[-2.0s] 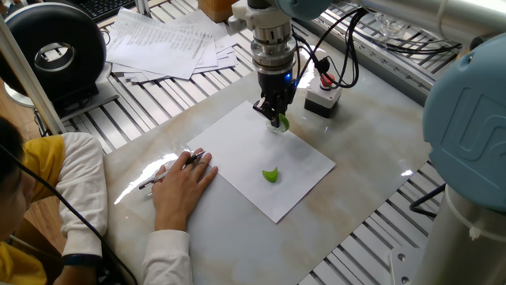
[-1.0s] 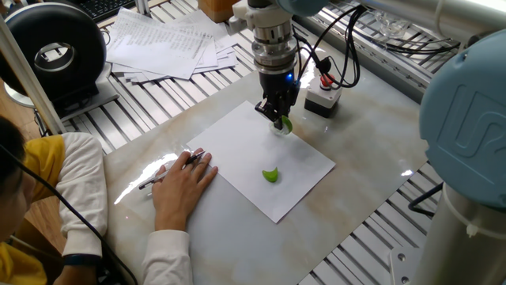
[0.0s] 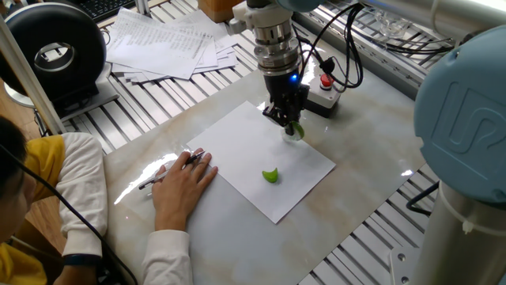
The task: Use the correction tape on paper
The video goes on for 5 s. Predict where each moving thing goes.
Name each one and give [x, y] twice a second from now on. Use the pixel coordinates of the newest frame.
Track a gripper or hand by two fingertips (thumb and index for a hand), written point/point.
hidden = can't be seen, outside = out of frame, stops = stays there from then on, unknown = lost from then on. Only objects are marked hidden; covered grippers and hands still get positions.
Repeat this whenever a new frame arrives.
green and clear correction tape: [293, 132] [290, 128] [287, 124] [283, 121] [281, 123] [280, 124] [279, 125] [279, 125] [280, 126] stops
gripper: [290, 131]/[290, 131] [292, 130]/[292, 129] [286, 123]/[287, 123] [280, 120]/[280, 120] [278, 123]/[278, 123] [278, 124]/[278, 124] [277, 124]/[278, 124] [277, 124]/[277, 124] [277, 126]/[277, 126] stops

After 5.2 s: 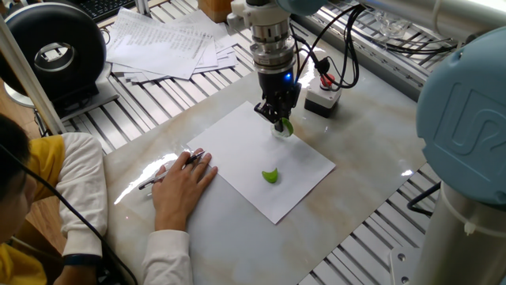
green and clear correction tape: [283, 128] [283, 128] [284, 128] [286, 130] [285, 130] [265, 117] [238, 106] [229, 105] [232, 119] hidden [229, 156]
black pen: [172, 170] [172, 170] [172, 170] [172, 170] [172, 170] [172, 170] [172, 170] [182, 163] [220, 137] [226, 126] [229, 155]
human hand: [163, 165]/[187, 152] [163, 165]/[187, 152] [163, 165]/[187, 152] [163, 165]/[187, 152] [163, 165]/[186, 152] [163, 165]/[186, 151] [163, 165]/[186, 150] [173, 160]/[196, 144] [213, 137]/[236, 122] [217, 130]/[240, 113] [222, 155]/[241, 139]
gripper: [281, 128]/[281, 128] [283, 129]/[284, 129] [285, 130]/[285, 129] [286, 131]/[286, 131] [288, 131]/[288, 130] [273, 119]/[273, 119] [232, 106]/[236, 104] [219, 104]/[226, 100] [217, 111]/[230, 104] [232, 101]/[236, 98] [240, 81]/[241, 81]

